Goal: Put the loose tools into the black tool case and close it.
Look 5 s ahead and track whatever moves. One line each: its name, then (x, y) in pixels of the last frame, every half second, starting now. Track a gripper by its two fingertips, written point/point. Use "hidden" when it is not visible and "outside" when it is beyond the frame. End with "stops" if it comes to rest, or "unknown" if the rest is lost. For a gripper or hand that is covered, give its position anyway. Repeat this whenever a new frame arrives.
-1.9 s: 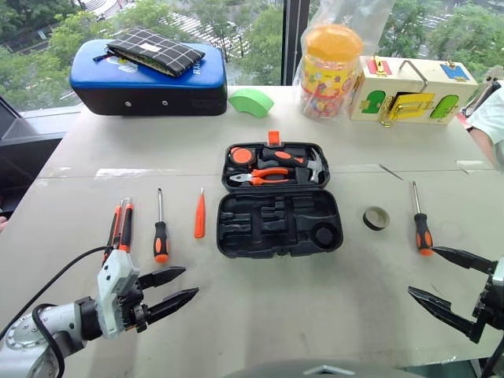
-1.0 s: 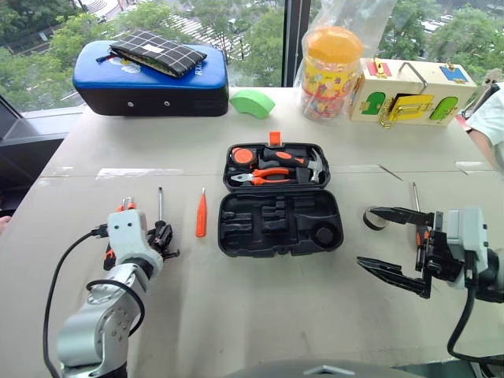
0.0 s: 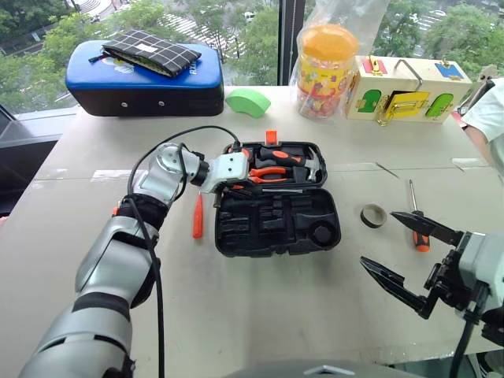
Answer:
black tool case: (276, 200) (272, 202) (274, 202) (277, 202) (279, 202) (279, 198) (279, 194) (276, 191) (272, 191) stops
black and orange flathead screwdriver: (255, 190) (251, 195) (254, 198) (256, 201) (258, 202) (259, 198) (260, 194) (257, 191) (254, 192) stops
black and orange Phillips screwdriver: (418, 222) (413, 220) (414, 220) (415, 220) (417, 220) (417, 221) (418, 222) (417, 222) (421, 207) (424, 192) (309, 192)
orange and black utility knife: (117, 235) (109, 240) (113, 238) (117, 236) (121, 233) (122, 233) (124, 234) (118, 237) (113, 240) stops
left gripper: (258, 187)/(257, 195) (255, 193)/(254, 199) (258, 196)/(256, 203) (260, 199)/(259, 206) (262, 201)/(261, 208) (262, 195)/(262, 201) (262, 189)/(262, 195) (257, 180)/(258, 185) (267, 191)/(275, 212) (278, 202)/(291, 238) (188, 222)/(202, 257)
right gripper: (390, 213)/(361, 258) (394, 210)/(361, 254) (391, 215)/(361, 260) (388, 220)/(360, 267) (386, 225)/(360, 272) (386, 222)/(359, 267) (386, 218)/(358, 262) (393, 213)/(361, 249) (411, 205)/(391, 229) (429, 197)/(421, 209) (322, 191)/(320, 200)

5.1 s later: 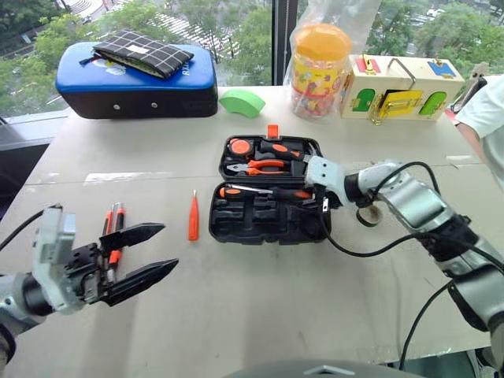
black and orange Phillips screwdriver: (280, 192) (278, 201) (280, 202) (279, 202) (279, 202) (280, 202) (282, 202) (283, 202) (287, 202) stops
orange voltage tester pen: (194, 217) (190, 220) (187, 220) (186, 221) (186, 221) (187, 222) (188, 220) (188, 219) (195, 212) (246, 193) (249, 201)
orange and black utility knife: (112, 240) (106, 244) (105, 245) (103, 247) (103, 247) (103, 247) (105, 245) (107, 244) (112, 240) (115, 238) hidden
left gripper: (165, 226)/(179, 260) (213, 229)/(233, 263) (194, 230)/(213, 264) (173, 223)/(198, 245) (146, 213)/(179, 220) (132, 216)/(169, 213) (138, 226)/(173, 220) (170, 220)/(200, 216) (188, 214)/(198, 214) (235, 194)/(239, 203) (240, 198)/(241, 208)
right gripper: (295, 190)/(293, 198) (293, 197)/(293, 206) (302, 190)/(302, 215) (296, 185)/(291, 205) (294, 184)/(288, 210) (301, 186)/(293, 228) (309, 188)/(301, 234) (319, 193)/(311, 239) (329, 192)/(318, 237) (344, 198)/(328, 241) (358, 208)/(338, 250)

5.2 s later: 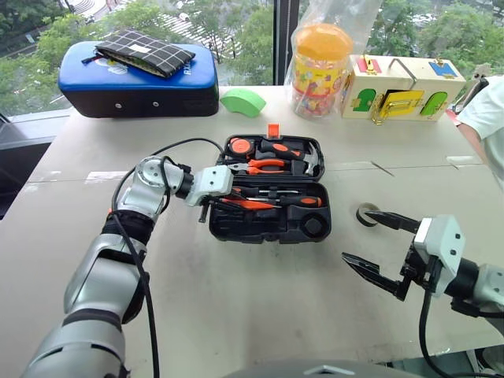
orange voltage tester pen: (250, 204) (242, 207) (244, 208) (242, 209) (241, 209) (240, 209) (243, 209) (248, 207) stops
orange and black utility knife: hidden hidden (107, 242) (105, 243) hidden hidden (108, 243) (117, 230) (145, 218) (200, 221) (254, 224)
left gripper: (243, 199)/(242, 209) (240, 201)/(243, 211) (248, 201)/(251, 206) (256, 191)/(259, 196) (230, 182)/(233, 186) (204, 173)/(207, 176) (138, 192)/(148, 192) (111, 221)/(128, 216) (140, 217)/(153, 217) (193, 219)/(201, 225) (247, 220)/(249, 234)
right gripper: (364, 213)/(342, 254) (365, 208)/(342, 250) (363, 203)/(342, 245) (362, 202)/(341, 244) (358, 202)/(338, 244) (353, 202)/(335, 245) (336, 199)/(324, 244) (330, 201)/(321, 246) (339, 204)/(328, 248) (353, 207)/(336, 249) (367, 210)/(344, 250)

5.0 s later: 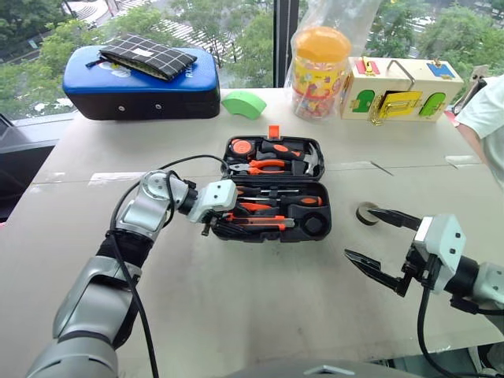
black tape roll: (368, 213) (364, 212) (363, 213) (363, 213) (364, 213) (364, 212) (335, 194) (311, 210) (306, 221) (309, 224) (309, 224)
left gripper: (247, 220)/(249, 234) (249, 206)/(252, 217) (249, 211)/(251, 219) (249, 219)/(250, 224) (256, 234)/(257, 250) (261, 235)/(269, 277) (222, 240)/(231, 292) (198, 251)/(205, 304) (190, 254)/(198, 307) (188, 247)/(197, 297) (188, 215)/(205, 245)
right gripper: (367, 210)/(344, 250) (365, 208)/(343, 249) (363, 207)/(341, 247) (361, 204)/(339, 242) (365, 207)/(346, 232) (361, 211)/(350, 225) (329, 198)/(325, 207) (307, 214)/(303, 222) (302, 224)/(298, 233) (304, 217)/(302, 235) (303, 199)/(300, 220)

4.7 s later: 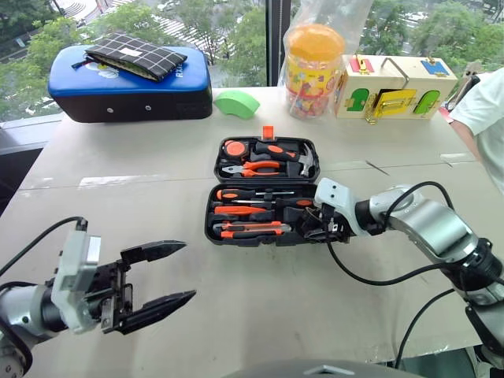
black tool case: (267, 192) (265, 190) (259, 191) (253, 195) (261, 207) (264, 207) (271, 200) (273, 204) (275, 209) (277, 205) (273, 196)
black and orange flathead screwdriver: (249, 194) (248, 192) (241, 193) (235, 198) (242, 211) (245, 212) (253, 209) hidden hidden hidden hidden
black and orange Phillips screwdriver: (283, 202) (282, 201) (276, 200) (271, 203) (280, 216) (284, 217) (291, 210) hidden hidden hidden hidden
orange voltage tester pen: (242, 210) (241, 209) (235, 210) (229, 215) (236, 229) (240, 231) (249, 225) hidden hidden hidden hidden
orange and black utility knife: (250, 230) (249, 228) (244, 229) (239, 233) (249, 249) (254, 251) (263, 243) hidden hidden hidden hidden
black tape roll: (310, 224) (308, 224) (303, 224) (299, 226) (310, 239) (315, 239) (324, 228) hidden hidden hidden hidden
left gripper: (187, 243)/(196, 291) (189, 196)/(211, 214) (203, 166)/(218, 166) (211, 166)/(219, 163) (209, 177)/(211, 181) (210, 178)/(212, 182) (213, 178)/(216, 182) (208, 200)/(211, 204) (204, 223)/(205, 227) (216, 228)/(217, 232) (243, 209)/(244, 213)
right gripper: (303, 213)/(303, 236) (303, 190)/(298, 209) (307, 170)/(303, 180) (307, 165)/(305, 169) (312, 173)/(310, 177) (306, 172)/(305, 176) (314, 170)/(312, 174) (318, 199)/(317, 203) (323, 228)/(322, 232) (321, 234)/(320, 238) (313, 229)/(312, 233)

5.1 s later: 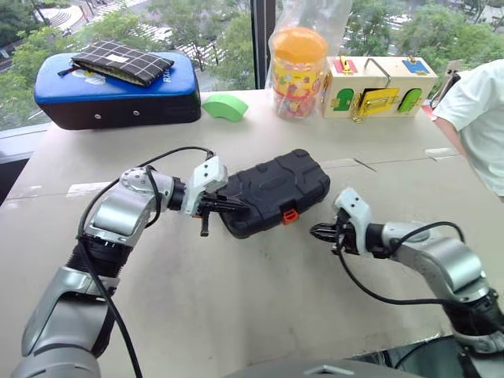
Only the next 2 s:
black tool case: (272, 194) (271, 195) (262, 191) stops
left gripper: (249, 205)/(250, 209) (250, 205)/(251, 209) (251, 205)/(252, 209) (252, 206)/(253, 210) (200, 200)/(225, 214)
right gripper: (311, 228)/(310, 232) (288, 220)/(287, 224) (288, 211)/(287, 214) (278, 189)/(277, 193) (341, 180)/(318, 211)

